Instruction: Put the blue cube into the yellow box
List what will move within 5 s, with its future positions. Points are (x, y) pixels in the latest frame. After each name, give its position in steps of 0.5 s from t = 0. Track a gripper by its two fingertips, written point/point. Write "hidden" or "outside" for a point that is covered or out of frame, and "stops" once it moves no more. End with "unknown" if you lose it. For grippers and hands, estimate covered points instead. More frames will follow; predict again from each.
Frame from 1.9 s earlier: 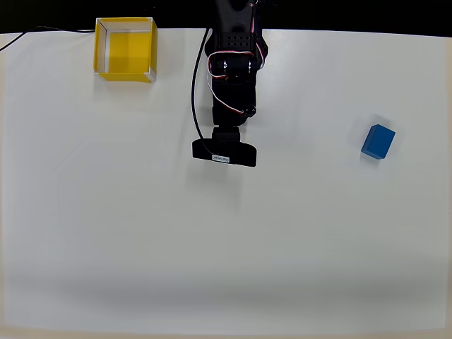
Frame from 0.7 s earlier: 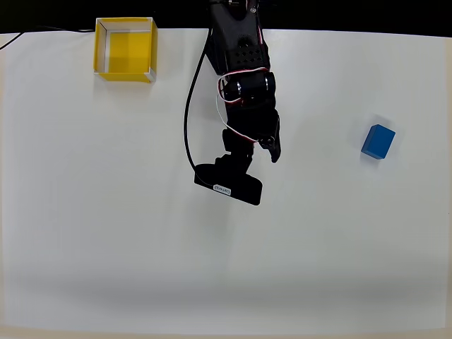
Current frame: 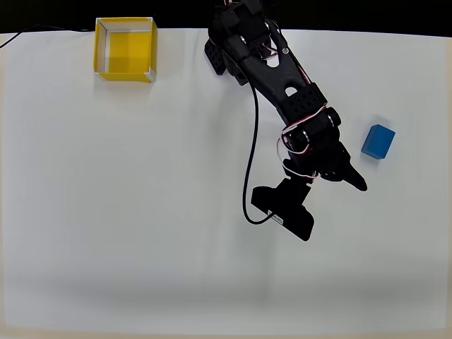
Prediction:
blue cube: (378, 142) (378, 142) (378, 142) (378, 142) (378, 142) (377, 142) (376, 144) (351, 184) (264, 243) (138, 242) (59, 142)
gripper: (314, 175)/(359, 191) (347, 152)/(392, 170) (360, 136)/(402, 150) (363, 132)/(401, 145) (363, 136)/(394, 146) (365, 137)/(381, 142) (362, 138)/(379, 142) (339, 182)/(358, 186) (254, 236)/(274, 244) (129, 241)/(149, 254) (52, 128)/(61, 149)

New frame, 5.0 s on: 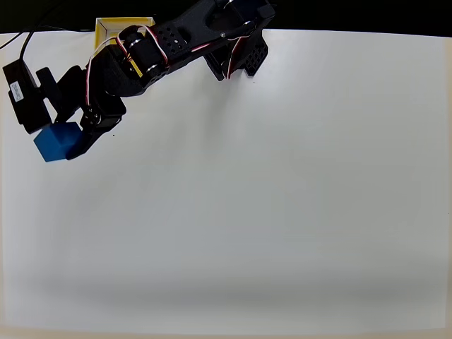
blue cube: (59, 142) (66, 54) (95, 48) (112, 47) (117, 44) (125, 46) (128, 50) stops
gripper: (52, 128)/(61, 149) (66, 46)/(65, 66) (100, 42)/(96, 61) (117, 37)/(111, 54) (123, 35)/(117, 51) (131, 40)/(125, 56) (135, 42)/(128, 63) (140, 32)/(138, 37) (140, 46)/(140, 46) (183, 126)/(183, 126) (231, 132)/(231, 132)

